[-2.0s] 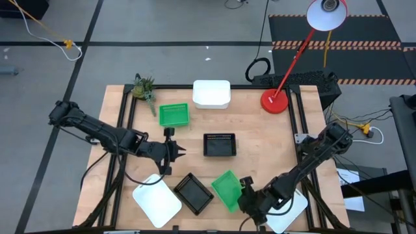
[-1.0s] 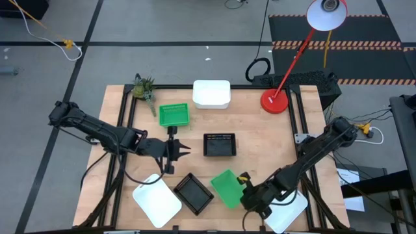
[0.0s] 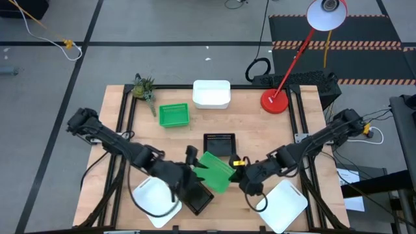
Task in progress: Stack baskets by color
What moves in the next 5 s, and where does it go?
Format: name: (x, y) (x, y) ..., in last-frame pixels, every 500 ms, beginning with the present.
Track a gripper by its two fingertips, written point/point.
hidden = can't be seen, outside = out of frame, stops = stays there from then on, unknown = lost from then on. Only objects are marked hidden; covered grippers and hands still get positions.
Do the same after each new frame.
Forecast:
green plastic basket: (214, 172) (214, 172) (214, 170) (213, 167) (210, 161) (199, 145) (184, 126) (172, 111) stops
robot's left gripper: (208, 168)/(205, 178) (209, 172)/(205, 181) (206, 179)/(204, 183) (207, 174)/(205, 178) (206, 174)/(205, 175) (197, 153)/(197, 153) (187, 135)/(187, 135) (175, 121)/(175, 121) stops
robot's right gripper: (229, 180)/(229, 180) (227, 178)/(227, 178) (227, 177)/(227, 177) (226, 175)/(225, 174) (225, 173)/(224, 172) (219, 170)/(217, 164) (228, 172)/(227, 166) (228, 164)/(229, 158) stops

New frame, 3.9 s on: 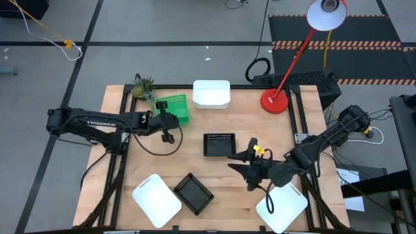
robot's left gripper: (176, 117)/(176, 118) (176, 117)/(176, 117) (177, 120)/(177, 120) (175, 120)/(175, 121) (175, 120)/(175, 122) (174, 121)/(174, 122) (175, 119)/(175, 122) (175, 117)/(175, 125) (177, 118)/(177, 126) (179, 122)/(179, 130) (179, 150)/(179, 160)

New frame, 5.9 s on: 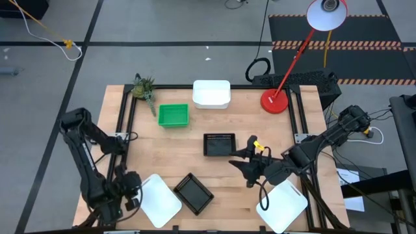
white plastic basket: (157, 200) (157, 200) (156, 200) (155, 197) (170, 187) (185, 177) (195, 169) (201, 162) (203, 161) (204, 159) (207, 155)
robot's left gripper: (139, 181)/(141, 187) (137, 179)/(141, 186) (133, 181)/(139, 190) (133, 184)/(133, 184) (139, 169)/(139, 169) (170, 148)/(170, 148) (185, 146)/(185, 146) (187, 137)/(187, 137) (196, 140)/(196, 140) stops
robot's right gripper: (229, 160)/(229, 153) (229, 160)/(229, 153) (229, 160)/(229, 153) (228, 160)/(228, 153) (219, 149)/(220, 141) (203, 158)/(203, 150) (202, 158)/(204, 147) (205, 154)/(208, 145) (203, 144)/(206, 136) (204, 142)/(205, 139) (205, 140)/(206, 139)

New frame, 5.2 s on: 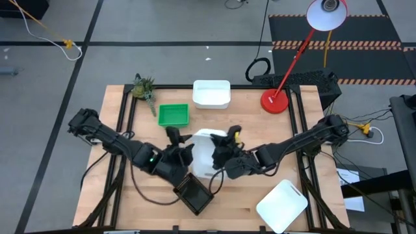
white plastic basket: (208, 153) (218, 134) (219, 128) (214, 130) (213, 135) (205, 132) (202, 132) (206, 137) (210, 140) (215, 138) (219, 128)
robot's left gripper: (193, 135)/(194, 143) (191, 135)/(196, 146) (202, 146)/(202, 155) (203, 144)/(203, 146) (201, 150)/(201, 151) (195, 149)/(195, 150) (192, 154)/(192, 154) (192, 158)/(192, 158) (194, 156)/(194, 156) (200, 148)/(198, 151) (189, 138)/(191, 147)
robot's right gripper: (211, 135)/(211, 134) (240, 111)/(240, 111) (240, 108)/(241, 108) (234, 112)/(234, 112) (226, 128)/(231, 121) (232, 142)/(237, 133) (222, 168)/(221, 159) (216, 159)/(214, 152) (216, 152)/(215, 150) (216, 151)/(216, 150) (215, 145)/(215, 145)

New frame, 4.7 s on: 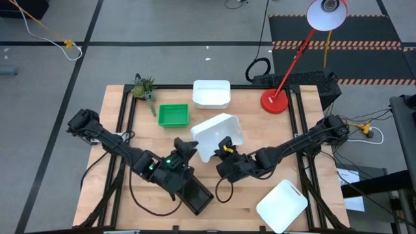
white plastic basket: (217, 137) (220, 122) (217, 109) (214, 97) (211, 88) (212, 89) (212, 91) stops
robot's left gripper: (198, 143)/(197, 149) (181, 132)/(186, 143) (158, 114)/(164, 121) (165, 121)/(167, 125) (169, 120)/(169, 121) (170, 121)/(170, 121) (170, 121)/(171, 122) (170, 121)/(171, 122) (170, 121)/(171, 122) (170, 121)/(171, 122) (171, 126)/(172, 127)
robot's right gripper: (215, 151)/(215, 151) (213, 135)/(213, 135) (210, 98)/(210, 98) (203, 95)/(203, 95) (205, 99)/(205, 99) (207, 98)/(207, 98) (207, 100)/(207, 100) (207, 101)/(207, 101) (206, 102)/(206, 97) (207, 115)/(208, 109) (213, 142)/(213, 136)

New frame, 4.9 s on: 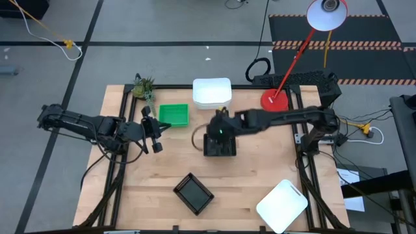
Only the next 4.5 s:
white plastic basket: (281, 206) (281, 206) (281, 206) (281, 206) (281, 205) (280, 201) (278, 193) (271, 178) (252, 167) (232, 158)
robot's left gripper: (171, 125)/(172, 126) (171, 129)/(172, 130) (172, 128)/(172, 129) (172, 128)/(172, 129) (172, 128)/(172, 129) (173, 128)/(173, 129) (174, 127)/(174, 128) (175, 126)/(175, 127) (179, 128)/(180, 130) (196, 149)/(195, 157)
robot's right gripper: (211, 138)/(211, 132) (234, 168)/(235, 161) (259, 192)/(261, 186) (272, 224)/(272, 217) outside/(273, 227) (275, 232)/(276, 225) (280, 225)/(280, 224) (282, 203)/(282, 203) (274, 185)/(274, 185) (256, 167)/(256, 167)

